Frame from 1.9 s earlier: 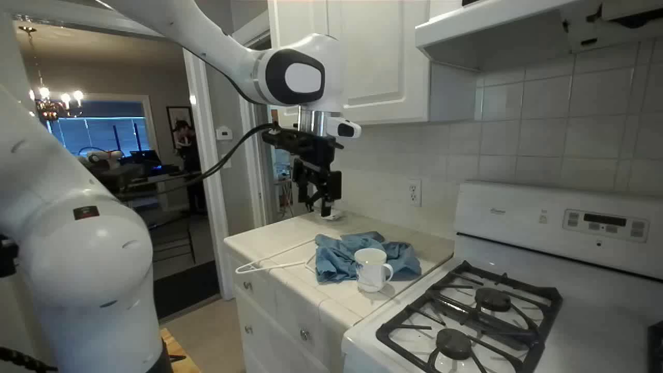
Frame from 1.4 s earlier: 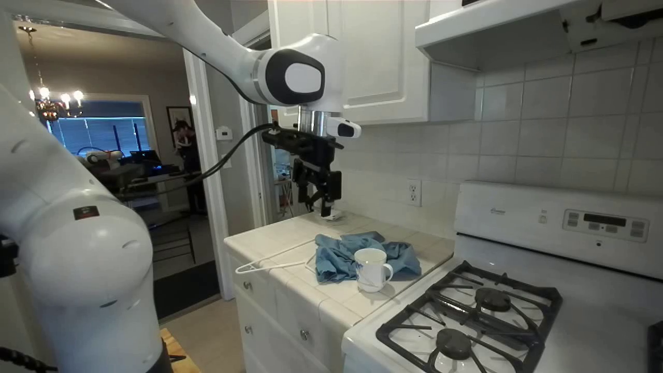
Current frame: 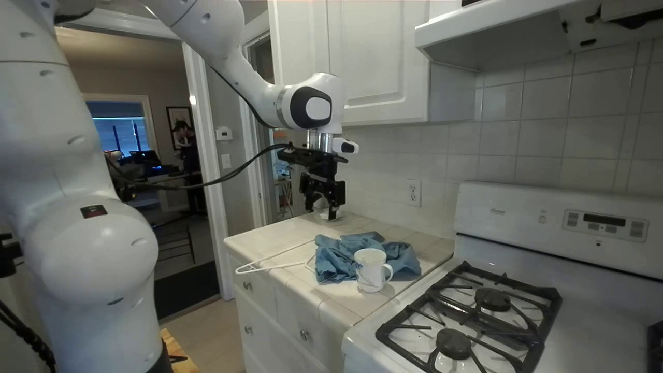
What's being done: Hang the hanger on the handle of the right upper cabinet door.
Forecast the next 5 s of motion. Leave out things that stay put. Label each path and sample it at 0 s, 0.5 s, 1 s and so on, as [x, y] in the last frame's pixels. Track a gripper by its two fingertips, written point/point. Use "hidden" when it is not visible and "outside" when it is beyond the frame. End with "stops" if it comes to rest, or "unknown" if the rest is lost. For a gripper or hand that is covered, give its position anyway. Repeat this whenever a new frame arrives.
gripper: [332, 219]/[311, 210] [333, 222]/[312, 218] [332, 225]/[312, 220] [332, 228]/[312, 223] [325, 228]/[306, 223] [318, 239]/[299, 234] [324, 247]/[304, 243] [324, 246]/[303, 244] [319, 253]/[299, 250] stops

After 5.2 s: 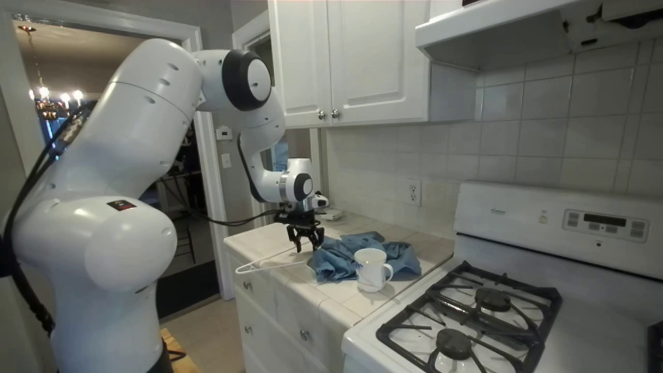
white plastic hanger: [285, 257] [285, 257] [283, 256] [281, 254] [280, 251] [274, 237] [269, 225] [276, 223] [286, 209] [295, 187] [308, 164]
gripper: [315, 253]/[300, 251] [314, 255]/[299, 252] [312, 255]/[303, 253] [311, 254]/[309, 254] [308, 249]/[306, 249] [299, 229]/[297, 229] [296, 226]/[294, 225] [305, 220]/[302, 221] [302, 200]/[300, 201] [308, 182]/[307, 183] [311, 162]/[310, 163]

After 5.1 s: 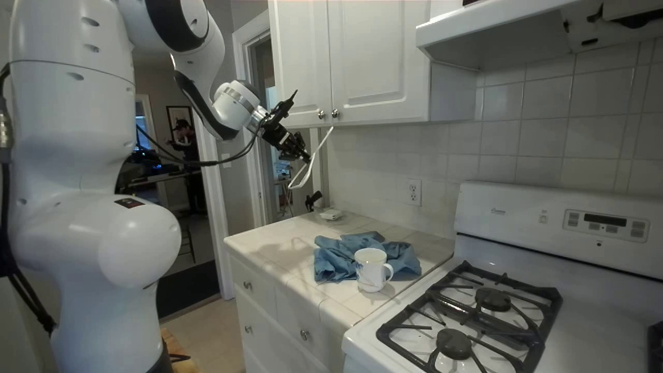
white plastic hanger: [310, 161] [313, 153] [315, 150] [318, 150] [325, 149] [333, 149] [335, 151] [336, 153] stops
gripper: [310, 159]/[309, 161] [307, 144]/[307, 145] [313, 143]/[313, 145] [314, 143]/[314, 145] [320, 141]/[320, 143] [325, 141]/[325, 142] [325, 144]/[326, 146] [325, 145]/[325, 147] [327, 146]/[328, 147] [326, 146]/[327, 152] [311, 142]/[310, 158]

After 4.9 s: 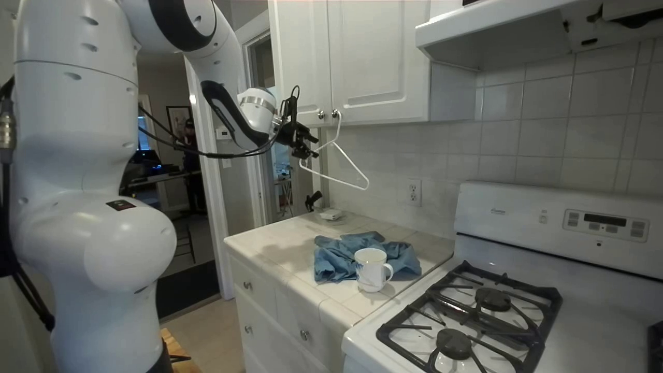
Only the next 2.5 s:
white plastic hanger: [335, 157] [350, 155] [334, 159] [338, 158] [342, 157] [345, 156]
gripper: [317, 142]/[317, 155] [299, 148]/[291, 165] [289, 162]/[272, 177] [277, 168]/[256, 182] [266, 169]/[244, 183] [266, 170]/[244, 183]

